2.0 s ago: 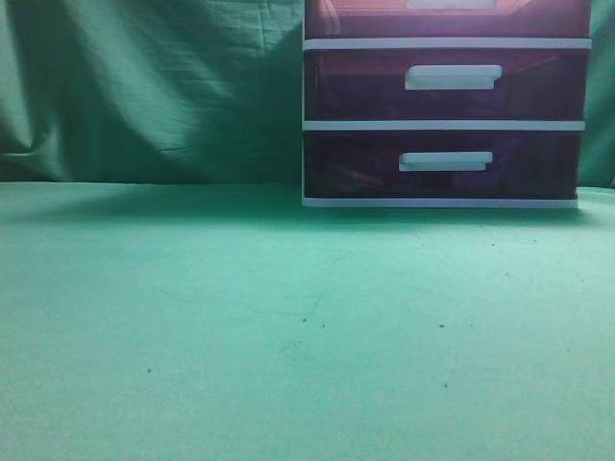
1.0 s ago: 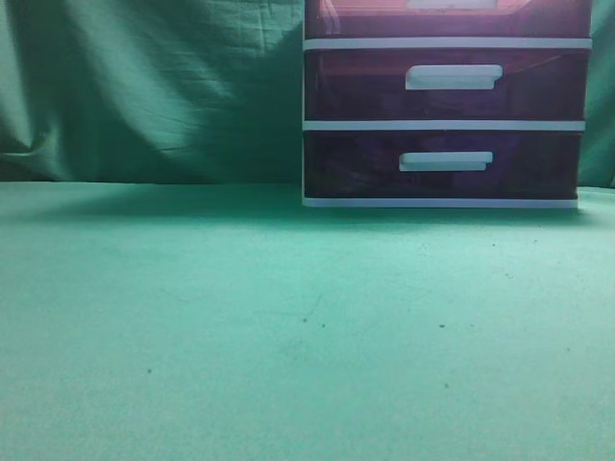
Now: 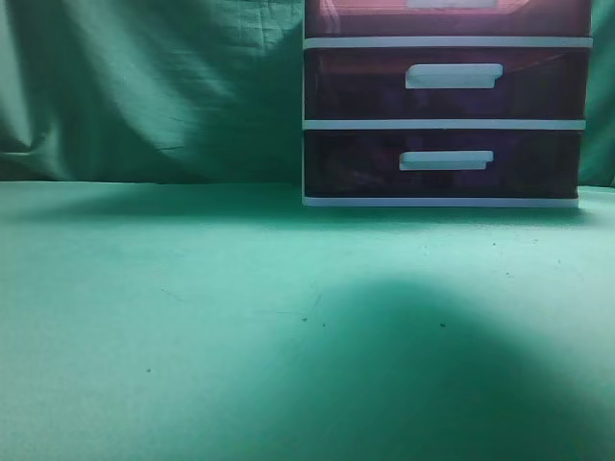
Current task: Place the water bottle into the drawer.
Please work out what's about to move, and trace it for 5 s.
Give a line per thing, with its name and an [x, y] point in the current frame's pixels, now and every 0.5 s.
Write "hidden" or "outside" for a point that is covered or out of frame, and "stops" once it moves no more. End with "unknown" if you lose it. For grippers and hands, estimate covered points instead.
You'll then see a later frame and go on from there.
translucent purple drawer: [447, 17] [447, 17] [448, 17] [450, 17] [460, 16] stops
clear water bottle: hidden hidden hidden hidden hidden hidden hidden hidden [469, 6] [440, 9] [413, 11]

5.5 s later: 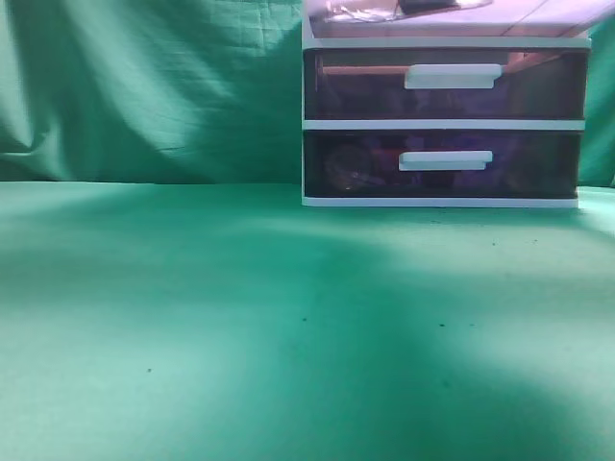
clear water bottle: [406, 10] [413, 19] [419, 24] stops

